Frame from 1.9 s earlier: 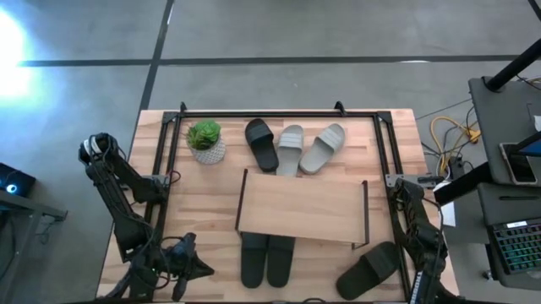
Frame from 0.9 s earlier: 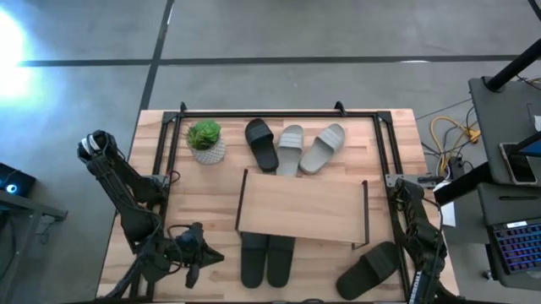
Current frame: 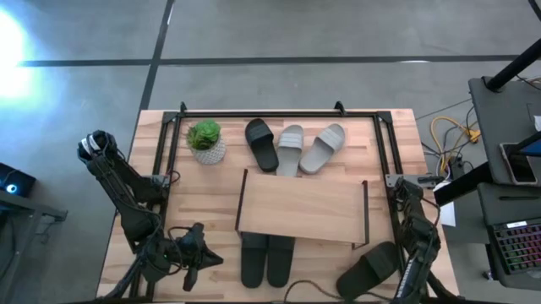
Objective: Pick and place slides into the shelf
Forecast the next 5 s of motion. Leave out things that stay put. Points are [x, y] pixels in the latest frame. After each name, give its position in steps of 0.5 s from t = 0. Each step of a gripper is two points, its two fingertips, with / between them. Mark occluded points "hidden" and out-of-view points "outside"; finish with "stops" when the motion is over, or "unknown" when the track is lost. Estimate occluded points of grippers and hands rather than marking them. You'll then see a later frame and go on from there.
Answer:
black slide sandal: [368, 270] [368, 270] [368, 270] [368, 270] [368, 270] [368, 270] [368, 270] [370, 271] [362, 292] [321, 295] [300, 260]
robot's left gripper: [223, 262]/[223, 262] [223, 262]/[223, 262] [223, 262]/[223, 262] [225, 262]/[225, 262] [227, 259]/[227, 259] [227, 259]/[227, 259] [229, 257]/[229, 257] [230, 257]/[230, 257] [230, 256]/[230, 256] stops
robot's right gripper: outside outside [379, 299]/[384, 297] [391, 275]/[394, 274] [376, 288]/[379, 287] [376, 284]/[387, 279] [377, 274]/[388, 269] [383, 268]/[386, 267] [375, 287]/[375, 287] [343, 298]/[343, 297] [303, 241]/[303, 241]

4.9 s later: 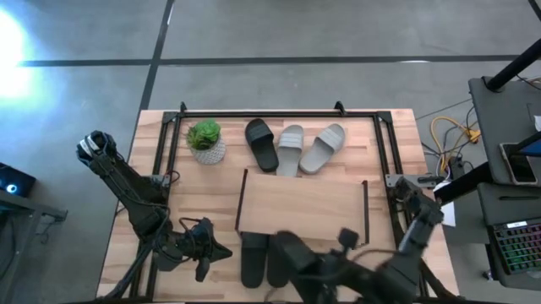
black slide sandal: [302, 269] [292, 228] [308, 203] [321, 209] [319, 212] stops
robot's left gripper: [233, 254]/[233, 254] [230, 248]/[230, 248] [229, 246]/[229, 246] [231, 242]/[231, 242] stops
robot's right gripper: [309, 251]/[309, 251] [294, 207]/[294, 207] [315, 184]/[315, 184] [325, 189]/[325, 189] [326, 198]/[327, 196] [319, 208]/[325, 200] [334, 227]/[339, 220] [383, 255]/[384, 255] [382, 261]/[383, 261] [372, 261]/[372, 261] [372, 251]/[372, 251]

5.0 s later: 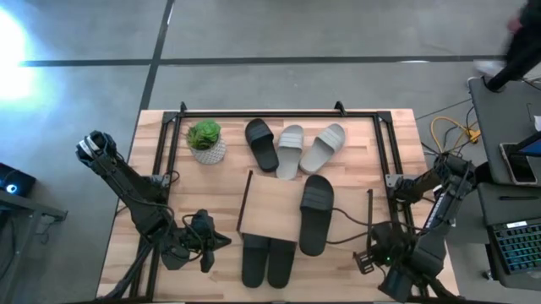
black slide sandal: [316, 215] [314, 214] [311, 208] [309, 205] [309, 205] [309, 205] [311, 210] stops
wooden shelf with black frame: [306, 214] [304, 212] [301, 206] [300, 203] [300, 203] [300, 203] [301, 209] stops
robot's left gripper: [232, 241]/[232, 241] [232, 241]/[232, 241] [232, 241]/[232, 241] [224, 225]/[224, 225] [230, 218]/[230, 218] [235, 219]/[235, 219] [240, 238]/[240, 238] [218, 230]/[218, 230] [206, 258]/[206, 258] [211, 241]/[211, 241] [239, 191]/[239, 191]
robot's right gripper: [372, 251]/[372, 251] [366, 253]/[366, 253] [369, 234]/[369, 234] [371, 233]/[371, 233] [371, 233]/[371, 233] [371, 233]/[371, 233] [371, 233]/[371, 233] [373, 235]/[374, 235] [374, 242]/[374, 242] [350, 215]/[350, 215] [337, 172]/[337, 172]

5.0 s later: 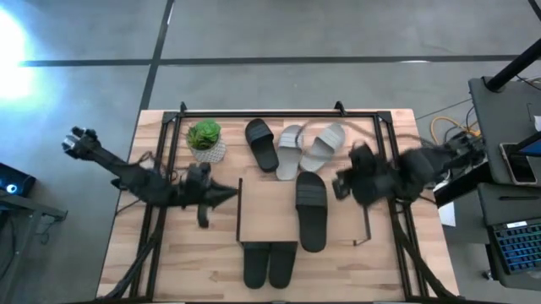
robot's left gripper: [239, 191]/[239, 191] [239, 162]/[239, 162] [241, 151]/[241, 151] [241, 148]/[241, 148] [241, 150]/[241, 150] [241, 150]/[241, 150] [241, 152]/[241, 152] [240, 152]/[240, 152] [239, 158]/[239, 158] [232, 190]/[232, 190] [226, 264]/[226, 264]
robot's right gripper: [337, 172]/[337, 172] [337, 143]/[337, 143] [334, 139]/[334, 139] [339, 138]/[339, 138] [341, 139]/[341, 139] [342, 142]/[342, 142] [341, 144]/[341, 144] [342, 144]/[342, 144] [334, 162]/[334, 161] [328, 191]/[328, 191] [345, 251]/[345, 251]

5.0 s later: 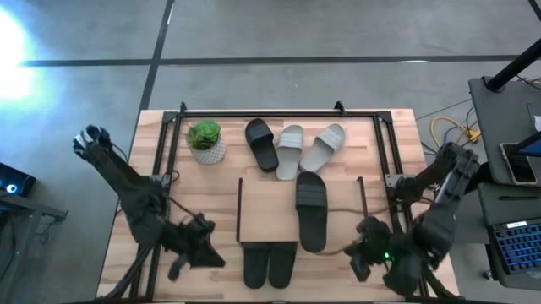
black slide sandal: [257, 254] [257, 254] [257, 254] [257, 254] [257, 252] [257, 249] [258, 232] [258, 223] stops
robot's left gripper: [226, 264]/[226, 264] [239, 299]/[239, 299] outside [248, 292]/[248, 292] [250, 291]/[250, 291] [256, 290]/[256, 290] [260, 264]/[260, 264] [261, 262]/[261, 262] [256, 275]/[256, 275] [227, 251]/[227, 251] [209, 249]/[209, 249]
robot's right gripper: [345, 251]/[345, 251] [350, 262]/[350, 262] [352, 261]/[353, 261] [354, 258]/[354, 258] [356, 254]/[356, 254] [359, 256]/[359, 255] [359, 254]/[359, 254] [359, 254]/[359, 254] [350, 286]/[350, 286] [313, 302]/[313, 302] [284, 302]/[284, 302]

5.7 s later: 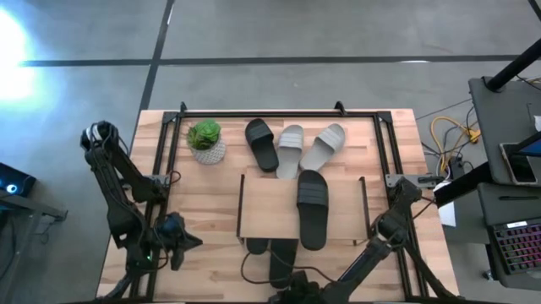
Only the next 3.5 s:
black slide sandal: [283, 254] [283, 254] [283, 253] [284, 244] [284, 231] [284, 221] stops
robot's right gripper: [278, 293]/[278, 293] [276, 289]/[276, 289] [279, 292]/[279, 292] [283, 286]/[283, 286] [283, 264]/[283, 264] [282, 257]/[283, 257] [280, 250]/[280, 250] [274, 276]/[274, 276]

